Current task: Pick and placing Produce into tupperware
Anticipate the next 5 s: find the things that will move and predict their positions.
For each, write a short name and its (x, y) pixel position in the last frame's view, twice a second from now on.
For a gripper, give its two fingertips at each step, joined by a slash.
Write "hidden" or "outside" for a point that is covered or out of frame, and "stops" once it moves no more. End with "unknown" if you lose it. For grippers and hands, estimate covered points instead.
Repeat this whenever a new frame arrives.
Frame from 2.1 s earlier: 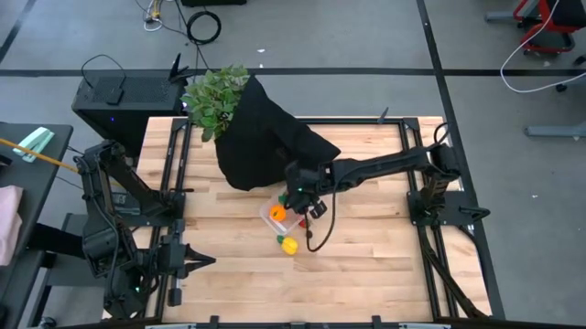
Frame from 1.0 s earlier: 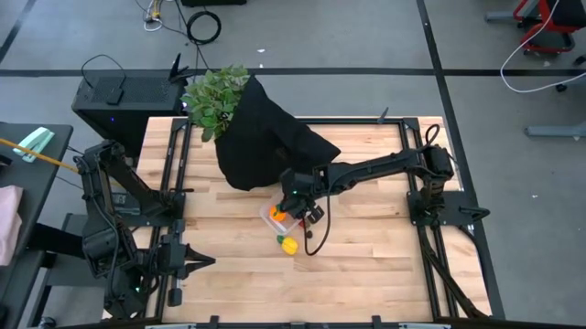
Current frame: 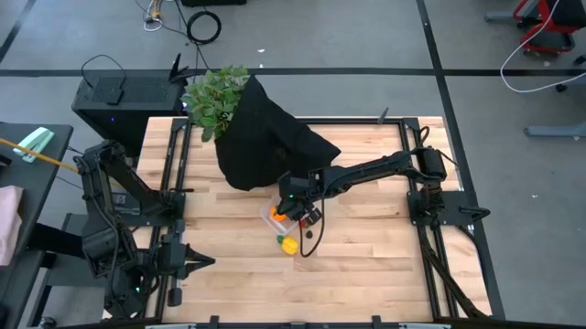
robot's left gripper: (215, 261)/(214, 262) (214, 261)/(214, 262) (214, 260)/(214, 261) (214, 260)/(214, 261) (228, 259)/(228, 263) (280, 253)/(276, 263) (298, 250)/(290, 264) (302, 239)/(294, 252) (303, 237)/(291, 255) (302, 236)/(289, 252) (299, 239)/(286, 255)
robot's right gripper: (291, 208)/(284, 198) (291, 206)/(284, 196) (292, 206)/(288, 193) (332, 256)/(330, 246) (319, 259)/(323, 250) (340, 269)/(343, 260) (352, 277)/(355, 268) (351, 275)/(353, 266) (347, 271)/(350, 262) stops

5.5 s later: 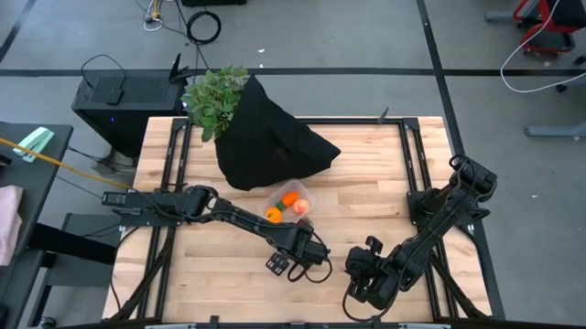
yellow toy bell pepper: hidden hidden hidden hidden hidden hidden (293, 209) (290, 208) (287, 214) (282, 215) (280, 218)
robot's left gripper: (298, 240)/(286, 257) (297, 243)/(288, 254) (297, 246)/(289, 258) (304, 252)/(296, 263) (330, 250)/(322, 263) (323, 212)/(320, 226) (303, 199)/(307, 211) (295, 199)/(302, 210) (291, 201)/(299, 211) (286, 202)/(293, 213) (285, 206)/(292, 217)
robot's right gripper: (345, 271)/(349, 263) (345, 271)/(349, 263) (345, 271)/(349, 263) (348, 271)/(352, 262) (358, 273)/(362, 265) stops

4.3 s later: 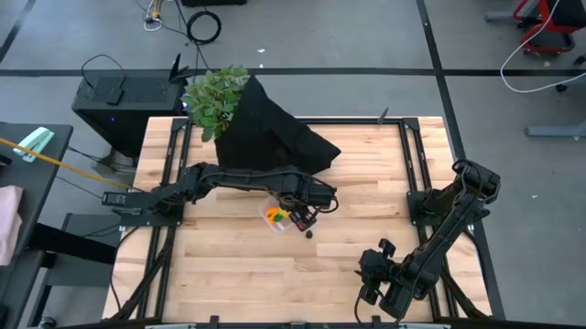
robot's left gripper: (287, 200)/(294, 211) (285, 206)/(291, 218) (285, 207)/(291, 218) (285, 207)/(291, 219) (285, 206)/(291, 220) (292, 209)/(297, 220) (324, 234)/(326, 242) (369, 289)/(369, 290) (248, 222)/(248, 222) (320, 234)/(320, 234) (259, 212)/(259, 212)
robot's right gripper: (355, 272)/(359, 263) (355, 272)/(359, 264) (355, 273)/(358, 264) (355, 273)/(358, 264) (355, 273)/(358, 264) (355, 273)/(358, 264) (360, 263)/(365, 255) (361, 262)/(366, 254) (360, 265)/(365, 257) (361, 263)/(366, 256) (355, 255)/(360, 248)

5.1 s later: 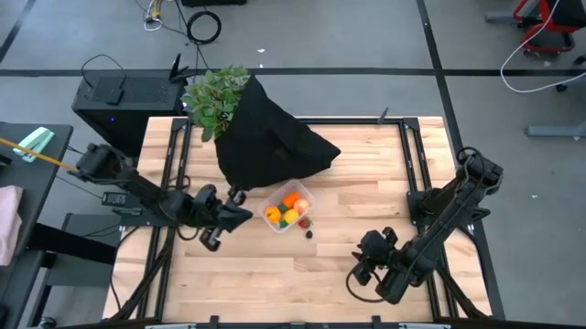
robot's left gripper: (251, 215)/(251, 215) (225, 208)/(225, 209) (229, 213)/(229, 214) (232, 204)/(232, 205) (233, 203)/(232, 204) (229, 209)/(228, 210) stops
robot's right gripper: (352, 253)/(358, 246) (336, 245)/(342, 240) (320, 243)/(324, 236) (315, 229)/(320, 216) (305, 239)/(309, 226) (304, 238)/(309, 226) (305, 242)/(310, 231) (307, 242)/(311, 231) (304, 242)/(309, 232) (305, 241)/(308, 234) (298, 250)/(299, 243)

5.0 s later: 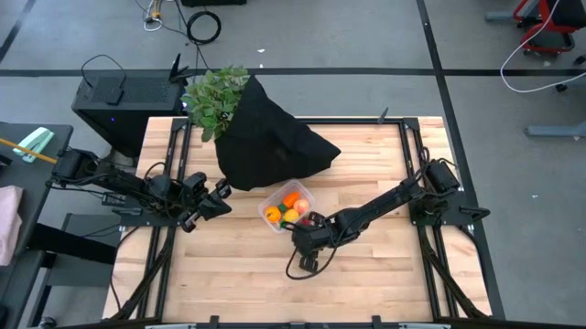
robot's right gripper: (298, 250)/(299, 243) (278, 225)/(280, 216) (275, 213)/(278, 205) (281, 218)/(285, 207) (305, 214)/(311, 205) (320, 219)/(327, 216) (323, 220)/(329, 218) (316, 217)/(321, 214) (311, 217)/(316, 215) stops

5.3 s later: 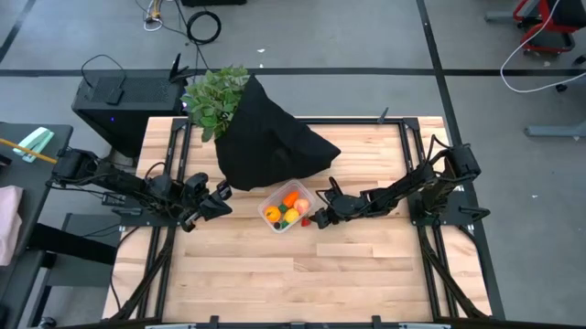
red toy strawberry: (306, 221) (306, 221) (301, 221) (289, 220) (277, 218) (282, 215) (280, 218) (279, 221) stops
robot's right gripper: (309, 217)/(312, 216) (310, 216)/(312, 215) (311, 216)/(311, 216) (310, 245)/(310, 245) (283, 214)/(283, 214) (287, 208)/(287, 208) (283, 214)/(283, 214) (281, 215)/(285, 211) (289, 207)/(290, 206) (318, 198)/(318, 198) (349, 180)/(349, 180)

